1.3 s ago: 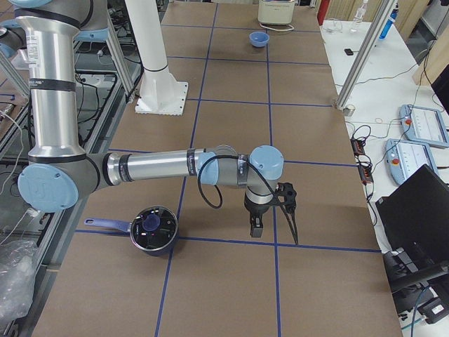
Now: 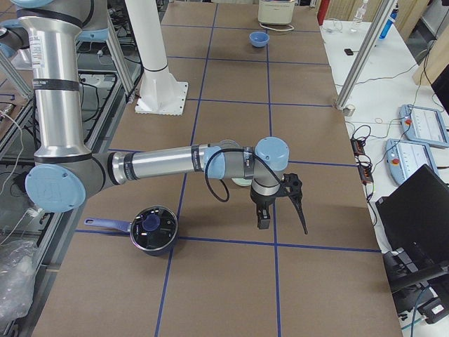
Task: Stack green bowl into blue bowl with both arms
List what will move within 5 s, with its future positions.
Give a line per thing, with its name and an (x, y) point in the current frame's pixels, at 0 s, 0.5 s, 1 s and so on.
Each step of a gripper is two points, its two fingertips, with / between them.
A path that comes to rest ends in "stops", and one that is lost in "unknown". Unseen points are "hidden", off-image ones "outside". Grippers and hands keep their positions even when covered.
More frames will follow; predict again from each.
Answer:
blue bowl: (259, 39) (259, 39) (259, 39) (259, 39) (259, 39) (261, 45) (264, 54) (267, 63) (260, 77) (251, 92) (247, 96)
robot's left gripper: outside outside (261, 7)/(259, 13) (264, 22)/(261, 28) (263, 31)/(261, 36) (262, 35)/(262, 35) (267, 35)/(267, 35) (266, 52)/(267, 53) (255, 77)/(255, 77) (246, 87)/(247, 87) (243, 89)/(243, 89)
robot's right gripper: (257, 202)/(260, 226) (262, 194)/(265, 217) (265, 185)/(268, 206) (265, 182)/(268, 203) stops

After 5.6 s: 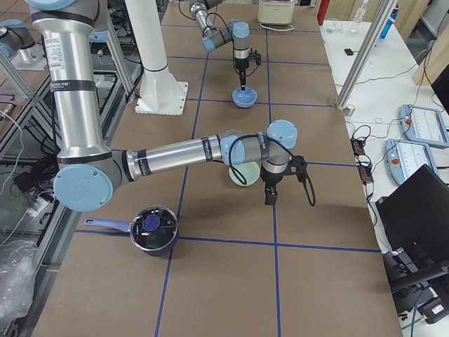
green bowl: (244, 173) (244, 173) (244, 173) (244, 173) (244, 173) (244, 173) (245, 171) (247, 161) (249, 152) (262, 110) (259, 94)
robot's left gripper: (242, 85)/(242, 90) (247, 65)/(246, 72) (262, 29)/(259, 35) outside/(260, 6) outside outside stops
robot's right gripper: (265, 182)/(268, 203) (265, 180)/(268, 201) (263, 174)/(267, 194) (261, 166)/(269, 185) (254, 170)/(263, 187) (248, 173)/(256, 188) (246, 179)/(251, 188) (247, 182)/(247, 183) (253, 164)/(253, 165) (263, 122)/(263, 123) (258, 93)/(258, 94)

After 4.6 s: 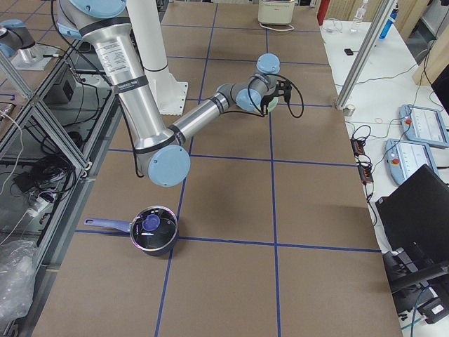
green bowl: (265, 100) (258, 92) (250, 84) (247, 89) (245, 94) stops
robot's right gripper: (263, 113)/(263, 114) (256, 90)/(256, 90) (248, 91)/(248, 92) (245, 97)/(245, 98) (242, 101)/(242, 101) (241, 102)/(241, 102) (243, 99)/(243, 105) (256, 90)/(255, 103) (282, 98)/(283, 113) (299, 138)/(305, 156) (281, 188)/(289, 210)

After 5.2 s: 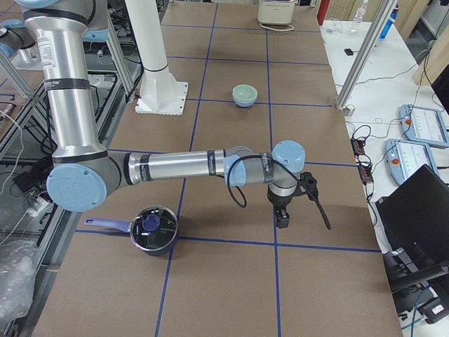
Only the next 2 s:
robot's right gripper: (272, 201)/(278, 224) (252, 214)/(255, 239) stops

